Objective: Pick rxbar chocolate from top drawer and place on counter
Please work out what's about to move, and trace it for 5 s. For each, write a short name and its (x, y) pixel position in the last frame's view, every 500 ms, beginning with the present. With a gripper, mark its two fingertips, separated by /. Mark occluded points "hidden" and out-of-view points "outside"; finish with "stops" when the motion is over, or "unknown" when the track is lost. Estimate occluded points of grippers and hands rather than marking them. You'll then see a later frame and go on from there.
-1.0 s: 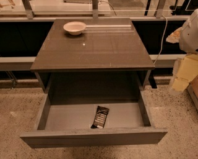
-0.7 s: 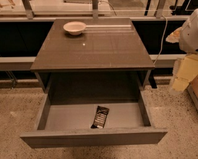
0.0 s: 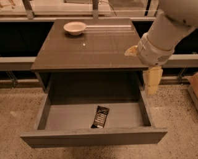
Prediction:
black rxbar chocolate bar: (100, 117) (100, 117) (100, 117) (100, 117) (100, 117) (100, 117) (100, 117) (100, 117) (100, 118) (97, 118) (93, 116)
robot gripper with yellow fingers: (125, 54)/(150, 96) (114, 65)/(146, 102) (114, 66)/(147, 101) (90, 79)/(126, 105) (71, 98)/(111, 112) (71, 106)/(110, 116) (74, 111)/(111, 120) (75, 113)/(111, 122) (80, 117)/(105, 123) (85, 120)/(102, 122) (84, 119)/(97, 121)

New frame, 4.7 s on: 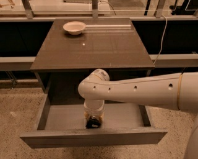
black rxbar chocolate bar: (95, 118) (91, 116) (88, 107) (85, 96) (84, 75) (79, 59) (79, 52) (81, 52) (80, 52) stops
robot gripper with yellow fingers: (87, 120)/(100, 122) (82, 118)/(96, 120) (78, 109)/(92, 113) (74, 98)/(88, 104) (72, 77)/(86, 84) (69, 59)/(83, 67) (70, 52)/(83, 59) (72, 49)/(83, 57) (71, 47)/(84, 57) (68, 41)/(90, 59) (74, 28)/(101, 57)

